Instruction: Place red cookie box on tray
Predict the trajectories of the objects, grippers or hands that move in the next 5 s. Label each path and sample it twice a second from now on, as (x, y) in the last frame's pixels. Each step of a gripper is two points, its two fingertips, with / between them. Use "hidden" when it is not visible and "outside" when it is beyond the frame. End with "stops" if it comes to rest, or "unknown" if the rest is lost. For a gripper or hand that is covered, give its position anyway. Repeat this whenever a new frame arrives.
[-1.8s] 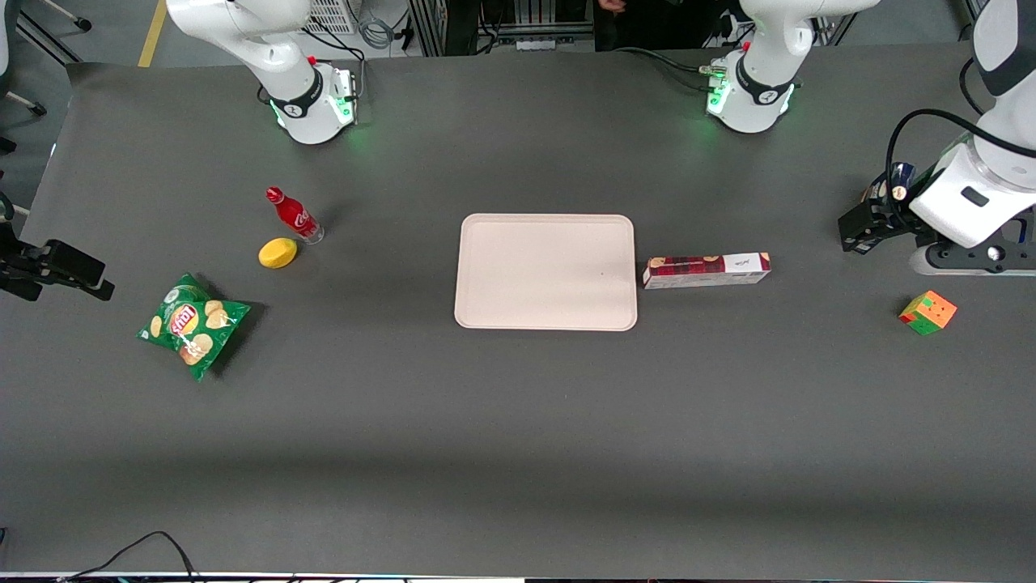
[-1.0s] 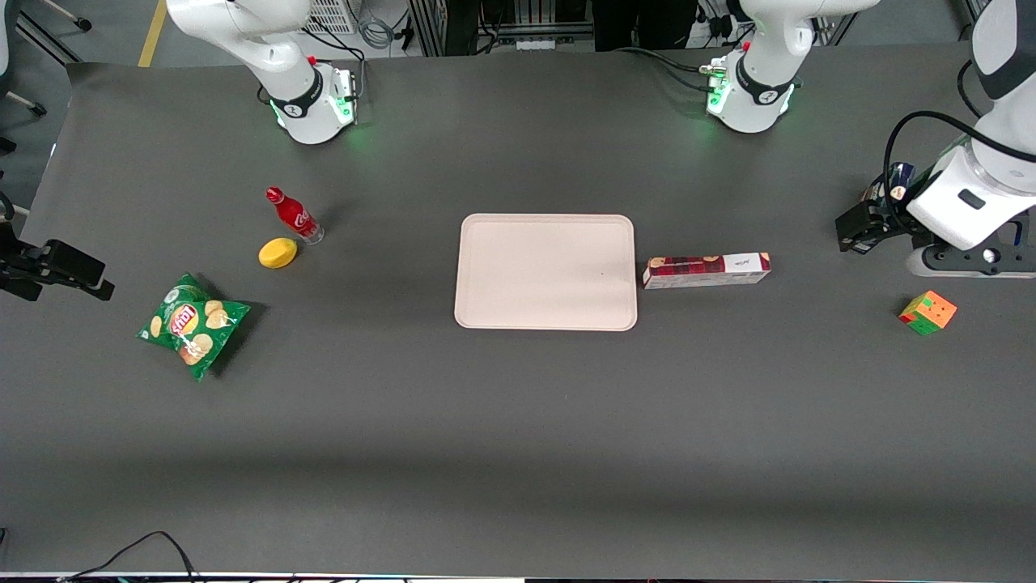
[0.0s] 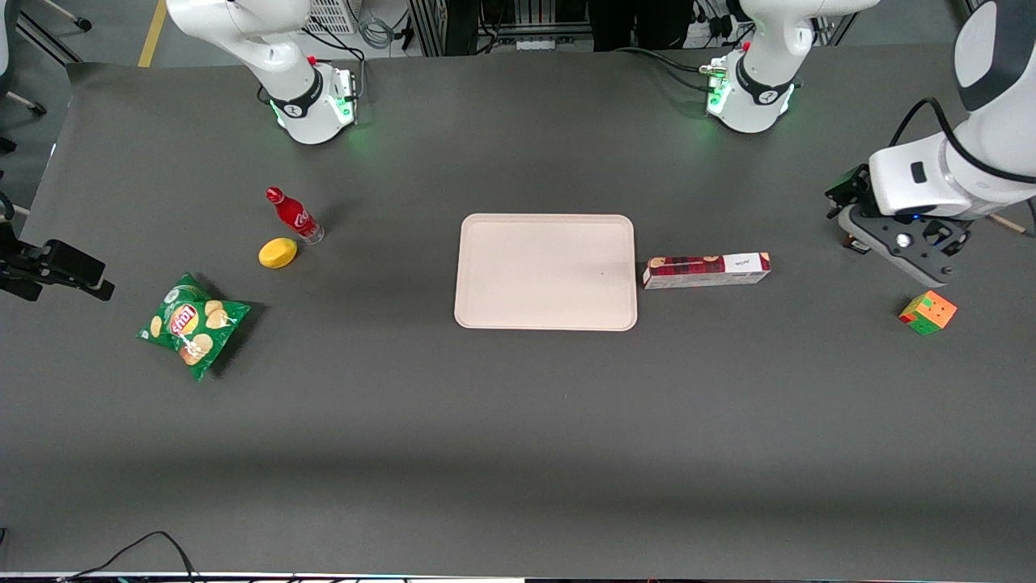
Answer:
red cookie box: (706, 270) (706, 270) (706, 270) (706, 270) (706, 270) (706, 270) (706, 270) (706, 270) (706, 270) (710, 274) (741, 286)
gripper: (833, 215)/(888, 254) (813, 232)/(837, 288) (780, 216)/(794, 267) (744, 212)/(753, 258) (727, 226)/(735, 269) (702, 228)/(711, 269) (707, 234)/(717, 274) (699, 242)/(707, 281) (701, 249)/(709, 286) (707, 271)/(709, 283) (731, 283)/(733, 293)

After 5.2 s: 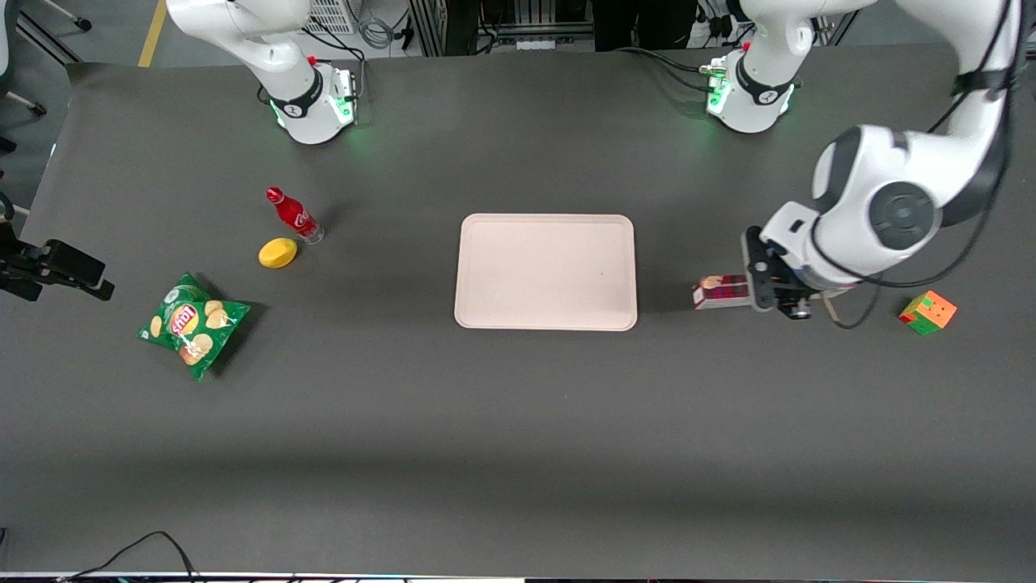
red cookie box: (772, 290) (809, 281) (727, 254) (641, 223) (606, 231) (610, 242) (607, 254) (610, 262) stops
gripper: (769, 283)/(771, 295) (805, 274)/(809, 287) (723, 243)/(733, 253) (637, 212)/(650, 216) (598, 221)/(610, 222) (602, 236)/(613, 237) (601, 251)/(611, 251) (604, 258)/(614, 258) (594, 262)/(621, 263) (591, 280)/(634, 280) (635, 264)/(688, 266)

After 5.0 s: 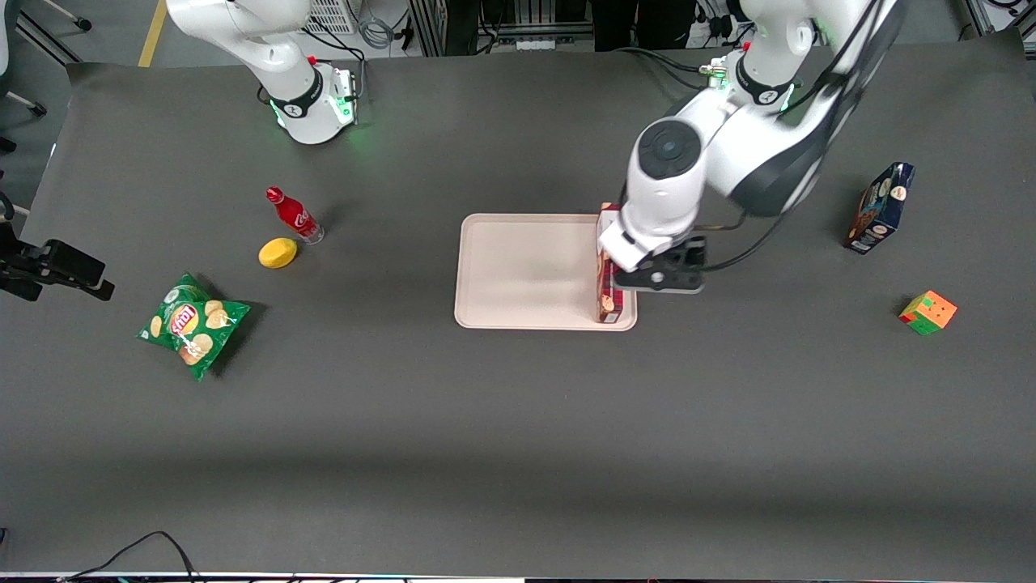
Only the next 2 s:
gripper: (629, 267)/(681, 269) (732, 218)/(800, 222) (794, 209)/(859, 209) (792, 206)/(856, 208) (805, 257)/(869, 257)

